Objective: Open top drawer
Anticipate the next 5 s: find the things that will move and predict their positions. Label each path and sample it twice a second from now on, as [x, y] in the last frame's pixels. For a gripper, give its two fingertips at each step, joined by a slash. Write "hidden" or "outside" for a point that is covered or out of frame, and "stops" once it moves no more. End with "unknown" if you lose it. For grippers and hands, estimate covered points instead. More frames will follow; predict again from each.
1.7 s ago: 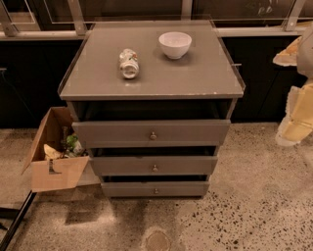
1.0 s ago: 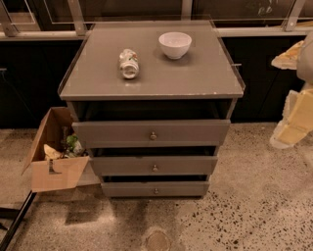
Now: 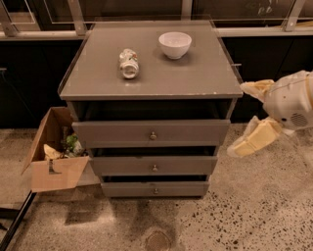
white robot gripper with yellow fingers: [241, 87]/[229, 152] [224, 89]/[211, 148] [214, 92]/[201, 144] [206, 99]/[196, 136] [201, 109]/[197, 124] [199, 115]/[199, 118] [198, 119]/[198, 122] [198, 121]/[197, 124] [195, 116]/[194, 118] [192, 112]/[191, 115] [191, 112]/[191, 114]

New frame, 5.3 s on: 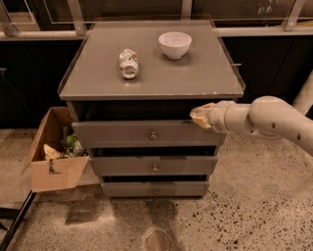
white robot gripper with yellow fingers: [191, 112]/[190, 115] [190, 112]/[189, 114] [187, 111]/[186, 113] [184, 111]/[183, 113] [183, 112]/[182, 115] [184, 112]/[183, 115] [185, 113]/[184, 115] [189, 114]/[188, 117] [190, 115]/[190, 117] [188, 115]/[188, 118] [188, 116]/[187, 118]

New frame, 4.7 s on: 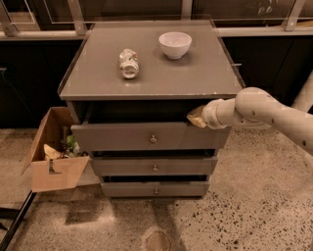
gray top drawer: [152, 110] [152, 111] [152, 112] [152, 113] [152, 114] [152, 115] [152, 117] [152, 120] stops
white robot gripper with yellow fingers: [188, 115]/[187, 118] [188, 116]/[187, 118] [187, 117]/[187, 119] [186, 119]/[186, 121] [185, 119]/[185, 121] [184, 121]/[184, 123] [183, 123]/[183, 125] [181, 130]/[180, 133] [179, 130]/[179, 133] [180, 132]/[179, 134] [180, 133]/[179, 136]

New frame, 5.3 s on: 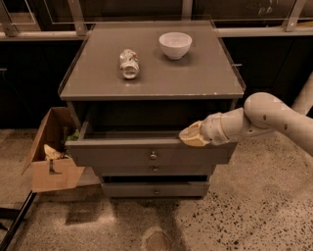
gray top drawer: [152, 123] [152, 126] [152, 127] [152, 127] [152, 128] [152, 129] [152, 131] [151, 135] [152, 139] [152, 139] [152, 144]
white robot gripper with yellow fingers: [180, 134]/[179, 136] [181, 139]/[181, 142] [182, 141]/[182, 144] [182, 134]/[181, 137] [181, 133]/[181, 136] [181, 136]/[180, 138] [180, 138]/[179, 141] [178, 142]/[178, 145] [178, 146]/[177, 149] [178, 144]/[177, 150] [181, 136]/[179, 162]

